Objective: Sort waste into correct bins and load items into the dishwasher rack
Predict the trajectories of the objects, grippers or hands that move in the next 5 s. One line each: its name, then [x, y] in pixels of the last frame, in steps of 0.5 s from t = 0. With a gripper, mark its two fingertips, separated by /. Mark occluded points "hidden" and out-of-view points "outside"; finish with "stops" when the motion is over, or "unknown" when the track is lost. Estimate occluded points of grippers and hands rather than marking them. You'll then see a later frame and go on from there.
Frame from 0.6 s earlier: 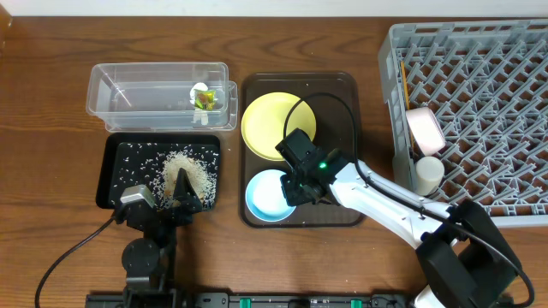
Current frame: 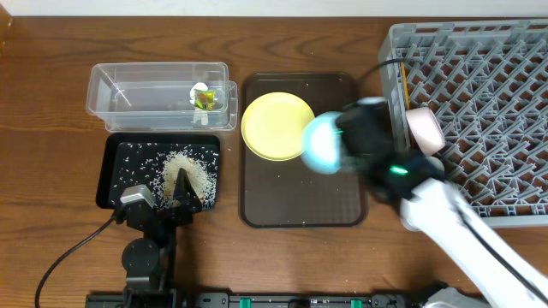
light blue bowl: [326, 143] [456, 123] [520, 114] [485, 123] [461, 135] [453, 143] [453, 143] [453, 143] hidden [453, 143] hidden
yellow plate: [278, 126] [278, 126] [278, 126] [278, 126] [278, 126] [278, 126] [280, 134] [329, 123] [453, 82] [525, 83] [494, 107]
robot's right gripper: [359, 142]/[359, 142] [531, 121]/[531, 121] [523, 120]/[523, 120] [495, 117]/[495, 117] [420, 113]/[448, 107] [302, 142]/[325, 139] [311, 145]/[322, 147] [341, 144]/[341, 144] [519, 99]/[519, 99] outside [505, 91]/[512, 90]

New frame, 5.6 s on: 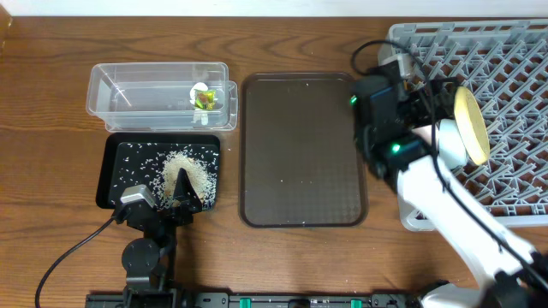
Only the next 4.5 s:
robot's right gripper: [419, 93]/[455, 82] [309, 173]/[351, 146] [309, 190]/[351, 167] [365, 171]/[419, 144] [378, 185]/[425, 168] [368, 189]/[411, 173] stops

